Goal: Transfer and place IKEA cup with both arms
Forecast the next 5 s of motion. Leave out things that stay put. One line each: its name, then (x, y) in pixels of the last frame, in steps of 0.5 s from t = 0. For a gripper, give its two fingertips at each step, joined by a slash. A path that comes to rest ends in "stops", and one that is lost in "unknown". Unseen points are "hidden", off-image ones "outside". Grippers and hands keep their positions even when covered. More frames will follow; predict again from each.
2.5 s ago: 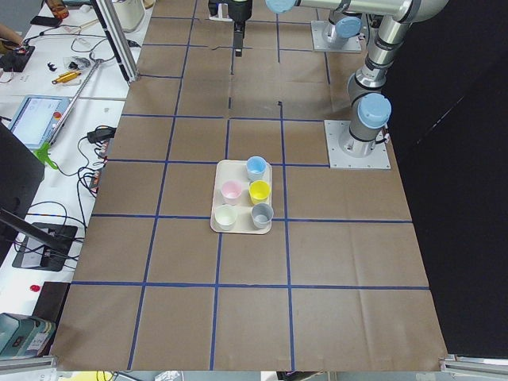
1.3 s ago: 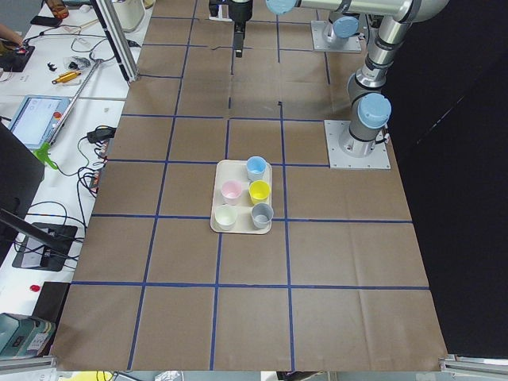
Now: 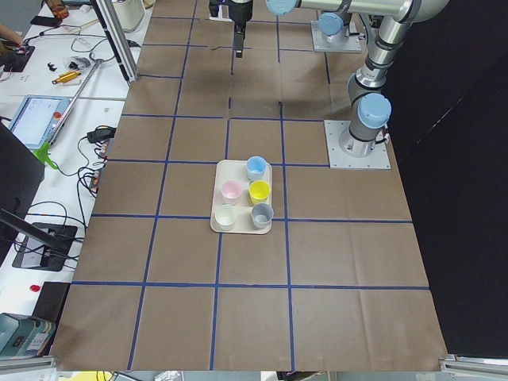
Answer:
robot's left gripper: (239, 58)/(241, 42) (239, 58)/(241, 42) (239, 58)/(241, 42) (239, 58)/(241, 42) (239, 58)/(241, 42) (239, 58)/(241, 42) (239, 58)/(241, 42) (239, 58)/(241, 42) (240, 60)/(242, 42) (247, 61)/(249, 39) (255, 53)/(256, 27)

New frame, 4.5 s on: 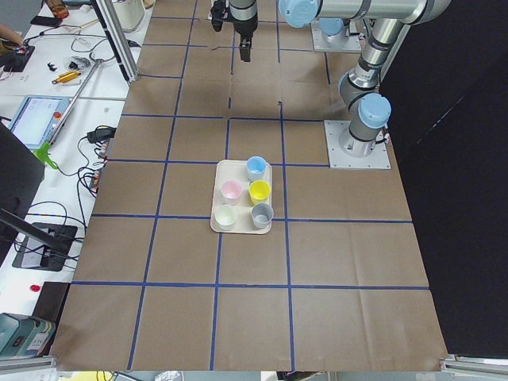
robot's left gripper: (248, 61)/(250, 38) (256, 52)/(256, 25) (251, 30)/(249, 1) (243, 5)/outside outside outside outside outside outside stops

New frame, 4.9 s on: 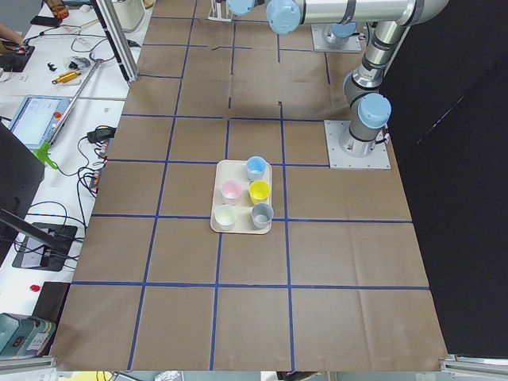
light blue cup: hidden hidden (248, 42) (242, 96) (234, 144) (235, 153) (236, 161) (237, 167) stops
robot's left gripper: outside outside (251, 31)/(252, 30) (243, 87)/(244, 87) (236, 132)/(237, 132) (236, 152)/(237, 151) (238, 159)/(239, 158) (235, 163)/(240, 152) (229, 151)/(239, 133) (227, 111)/(237, 93) (238, 71)/(244, 55)

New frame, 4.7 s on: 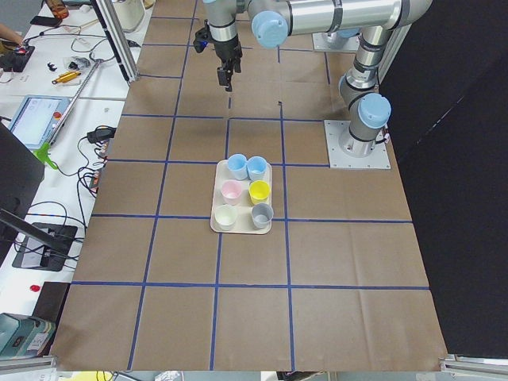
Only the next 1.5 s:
robot's left gripper: (230, 91)/(238, 74) (245, 61)/(250, 45) (254, 56)/(258, 40) (256, 58)/(260, 43)

